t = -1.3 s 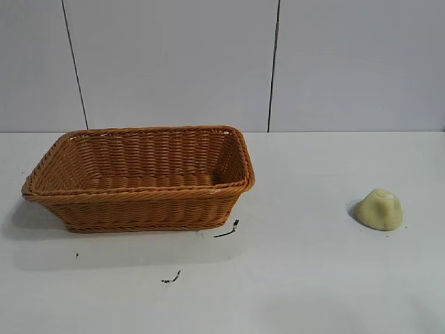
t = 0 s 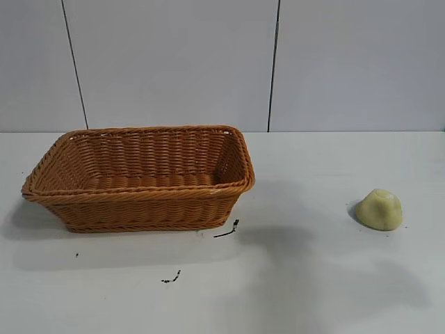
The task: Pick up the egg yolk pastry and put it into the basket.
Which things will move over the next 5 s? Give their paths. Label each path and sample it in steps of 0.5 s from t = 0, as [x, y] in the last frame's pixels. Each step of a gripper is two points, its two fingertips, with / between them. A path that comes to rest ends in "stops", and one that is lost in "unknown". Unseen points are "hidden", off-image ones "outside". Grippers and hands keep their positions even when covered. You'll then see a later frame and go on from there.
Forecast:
pale yellow egg yolk pastry: [379, 210] [379, 210] [379, 210] [379, 210] [379, 210] [380, 210] [382, 174] [386, 91] [297, 70] [199, 115] [161, 169]
robot's right gripper: outside [407, 150]/outside [370, 192]/[413, 192] [355, 202]/[396, 202] [351, 214]/[391, 213] [353, 218]/[389, 217] [371, 208]/[378, 208] [374, 96]/[382, 96] [307, 72]/[314, 72] [174, 115]/[181, 114] [152, 176]/[165, 172]

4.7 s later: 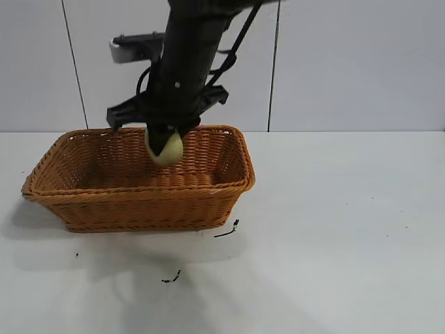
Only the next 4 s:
pale yellow egg yolk pastry: [164, 145] [160, 180] stops
robot's right gripper: [157, 152]/[164, 150] [140, 171]/[173, 162] [140, 95]/[179, 91] [267, 72]/[301, 71] [345, 59]/[382, 61] [410, 56]/outside outside outside outside

